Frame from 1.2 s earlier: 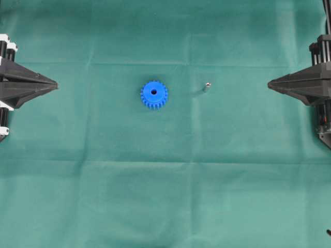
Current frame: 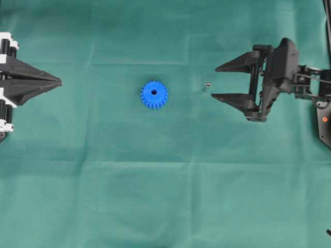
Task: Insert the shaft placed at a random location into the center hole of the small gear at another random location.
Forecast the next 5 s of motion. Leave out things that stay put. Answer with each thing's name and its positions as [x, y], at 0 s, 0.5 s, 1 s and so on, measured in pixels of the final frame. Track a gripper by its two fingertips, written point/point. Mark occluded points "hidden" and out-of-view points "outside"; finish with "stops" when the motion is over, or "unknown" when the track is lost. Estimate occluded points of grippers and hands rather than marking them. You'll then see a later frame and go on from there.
small metal shaft: [207, 87] [207, 87] [207, 87] [207, 85] [208, 80] [201, 80] [171, 85] [156, 86] [153, 88] [154, 90] [155, 92]
robot's right gripper: [209, 97]/[214, 67] [201, 95]/[207, 68] [201, 85]/[201, 81] [200, 82]/[201, 78] [202, 78]/[203, 73] [195, 79]/[196, 74] [161, 84]/[162, 80] [145, 85]/[146, 80] [145, 87]/[145, 82] [145, 90]/[146, 85] [146, 91]/[147, 87]

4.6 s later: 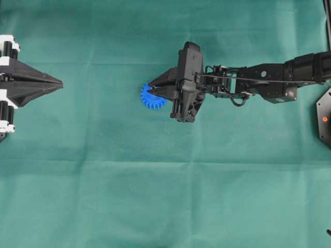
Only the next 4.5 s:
robot's right gripper: [145, 90]/[146, 85] [146, 91]/[147, 87] [145, 92]/[145, 88] [144, 101]/[147, 79] [143, 96]/[147, 69] [152, 95]/[156, 67] [186, 96]/[189, 67] [203, 97]/[206, 67] stops

